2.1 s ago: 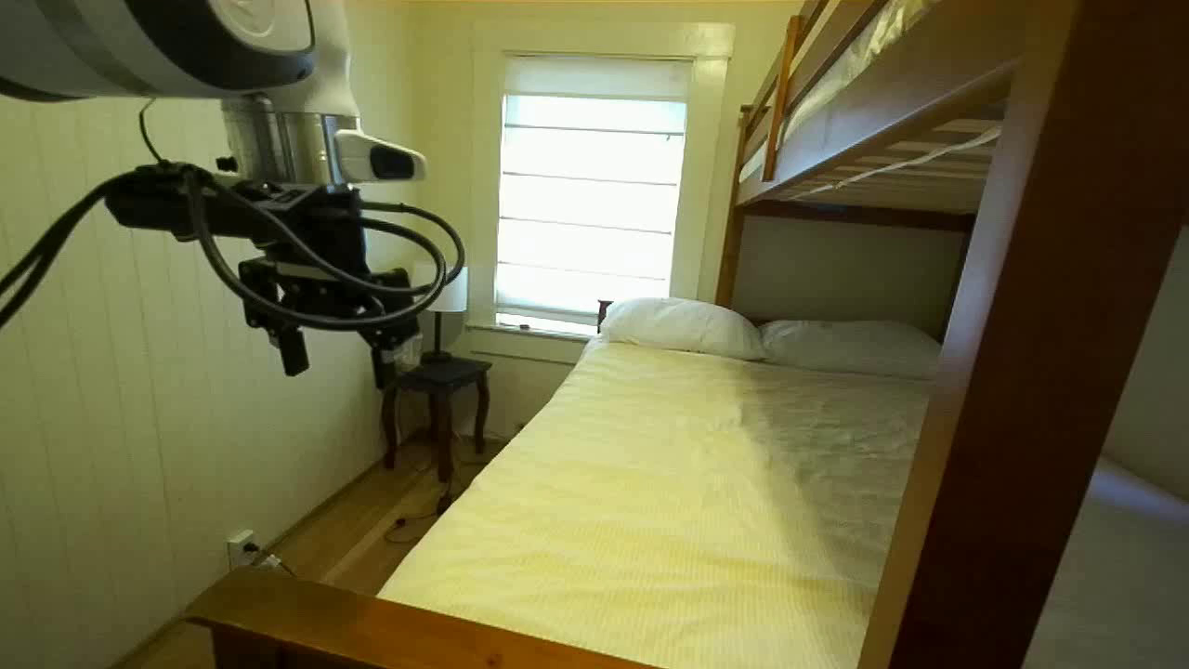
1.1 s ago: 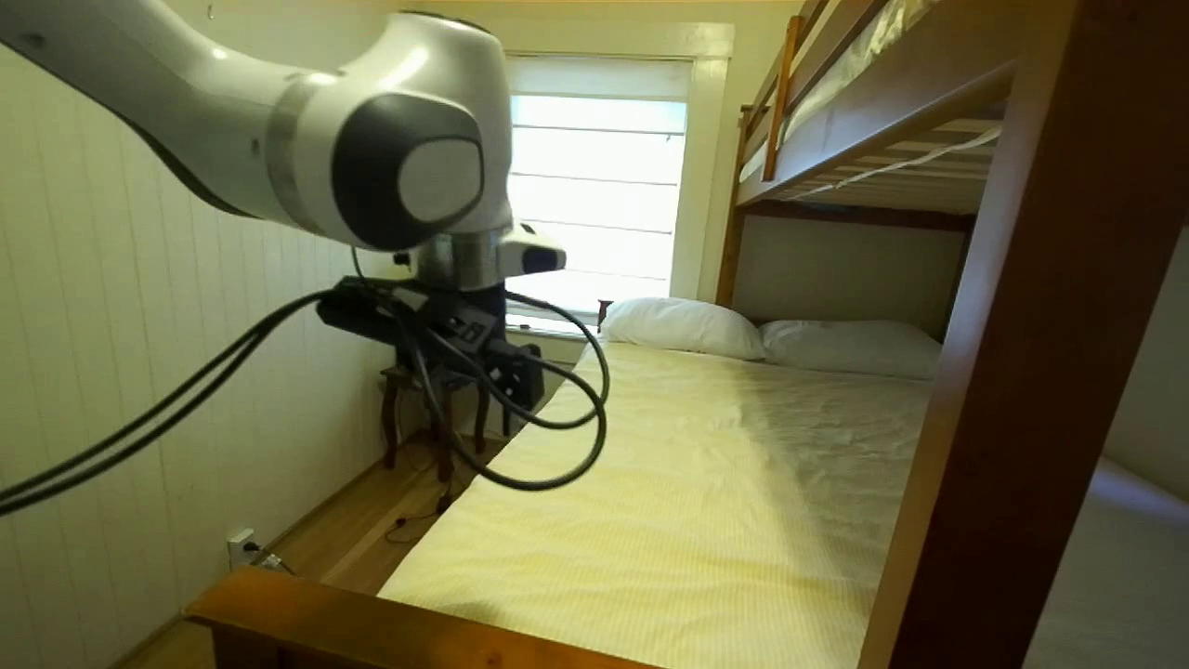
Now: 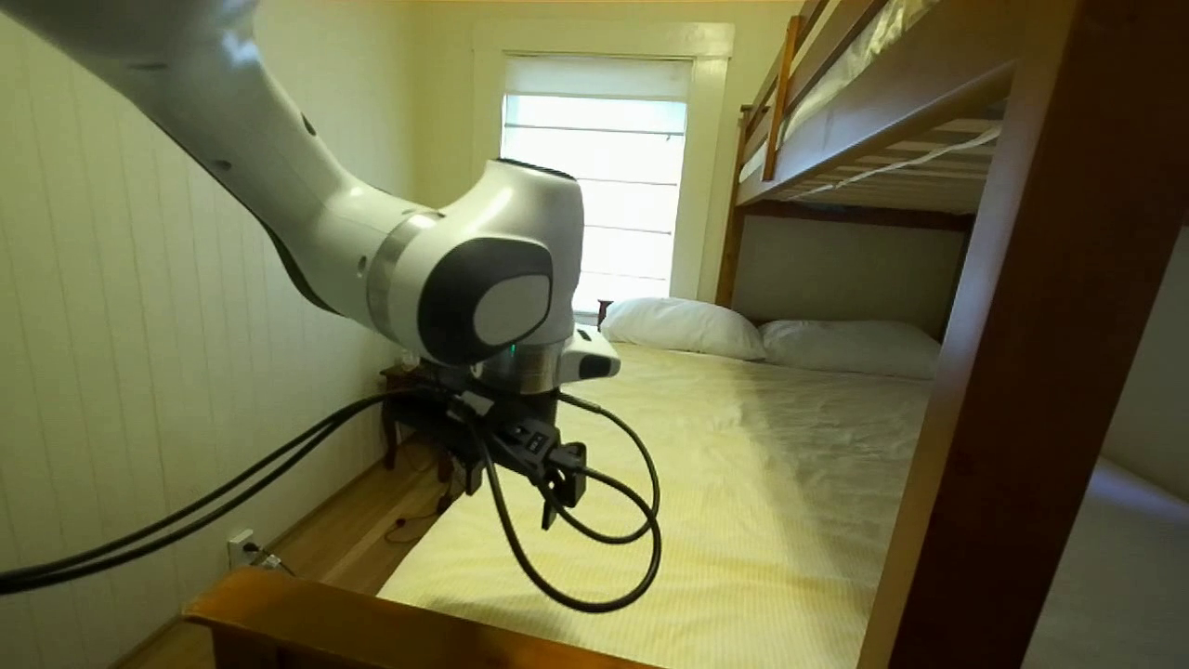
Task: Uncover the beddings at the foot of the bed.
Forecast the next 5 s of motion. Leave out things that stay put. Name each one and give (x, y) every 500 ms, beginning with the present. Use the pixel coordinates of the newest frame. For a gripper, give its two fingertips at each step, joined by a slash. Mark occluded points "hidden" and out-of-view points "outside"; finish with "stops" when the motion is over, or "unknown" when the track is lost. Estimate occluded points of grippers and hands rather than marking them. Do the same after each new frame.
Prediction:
yellow striped duvet: (743, 511) (743, 511) (743, 511) (743, 511) (743, 511) (744, 509) (745, 506) (746, 498) (747, 490) (747, 482) (747, 475)
gripper: (548, 521)/(479, 491) (586, 579)/(520, 545) (602, 655)/(538, 617) outside/(539, 661) outside (560, 666)/(551, 660) (596, 540)/(588, 537) (654, 442)/(646, 441) (663, 438)/(655, 437) (672, 422)/(665, 422) (703, 382)/(697, 382)

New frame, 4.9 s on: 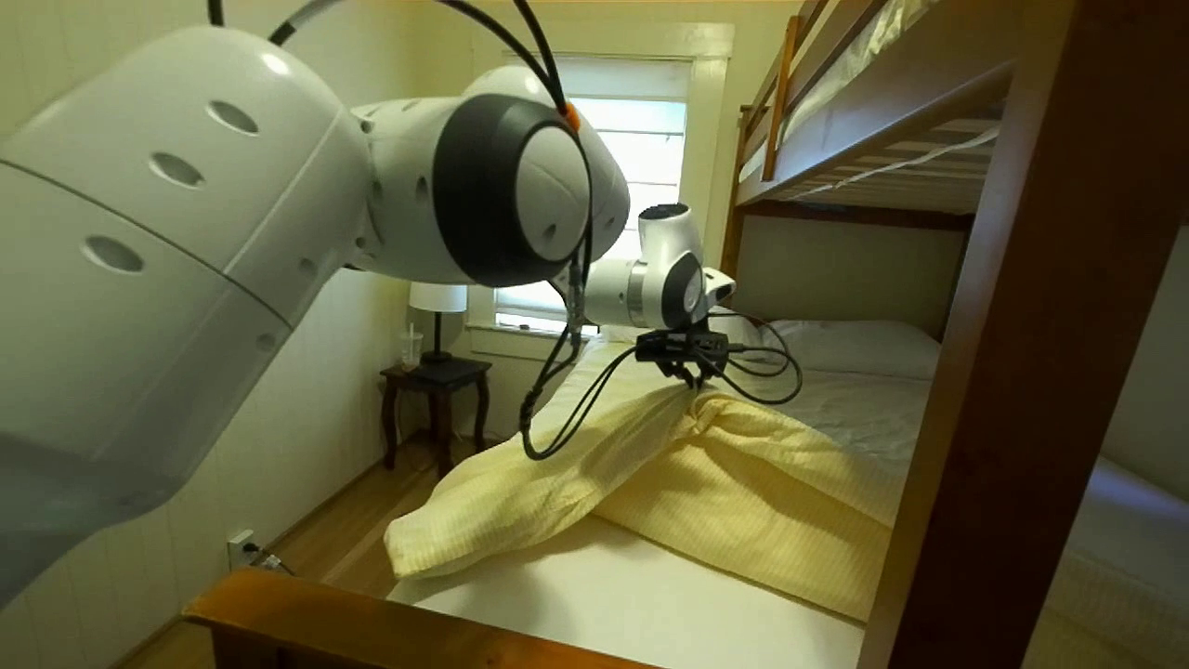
gripper: (698, 388)/(692, 388) (739, 362)/(733, 362) (777, 351)/(758, 350) (722, 373)/(681, 365) (706, 392)/(661, 381) (665, 422)/(621, 402) (642, 455)/(596, 431) (636, 451)/(591, 424) (610, 485)/(568, 448) (610, 537)/(568, 489) (607, 559)/(567, 509)

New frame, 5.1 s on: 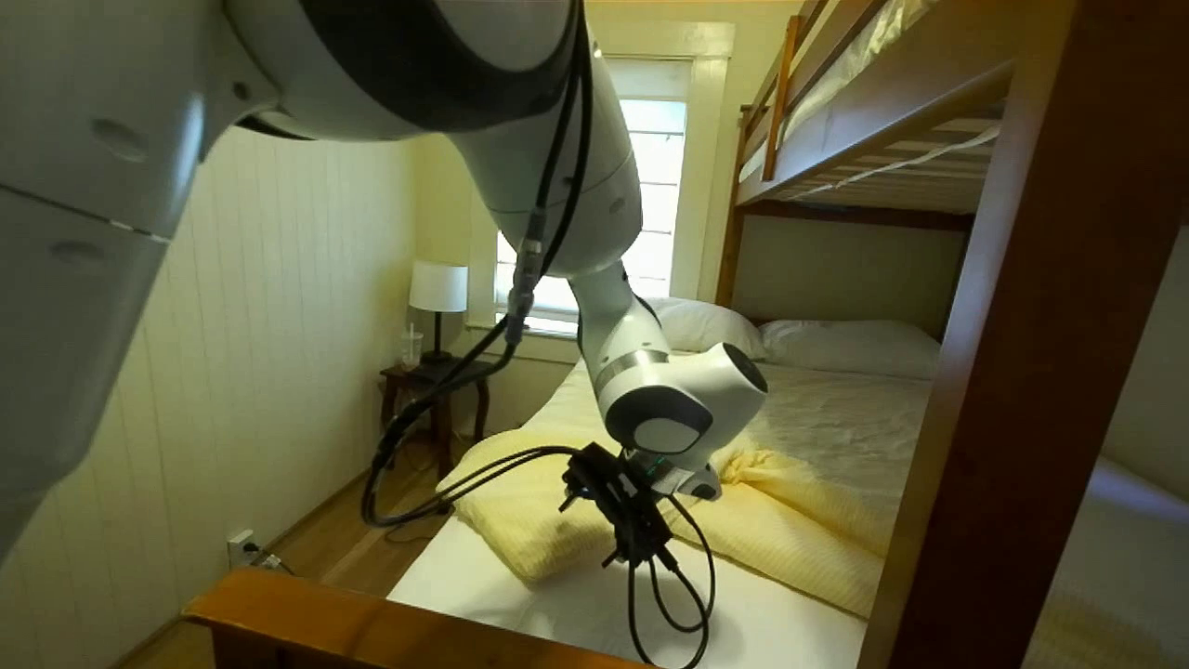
gripper: (605, 563)/(566, 514) (581, 575)/(557, 543) (559, 543)/(555, 538) (558, 446)/(555, 443) (567, 382)/(565, 380) (569, 382)/(566, 380) (563, 366)/(560, 364) (572, 394)/(563, 391) (575, 340)/(545, 328) (604, 318)/(561, 297) (614, 376)/(567, 349)

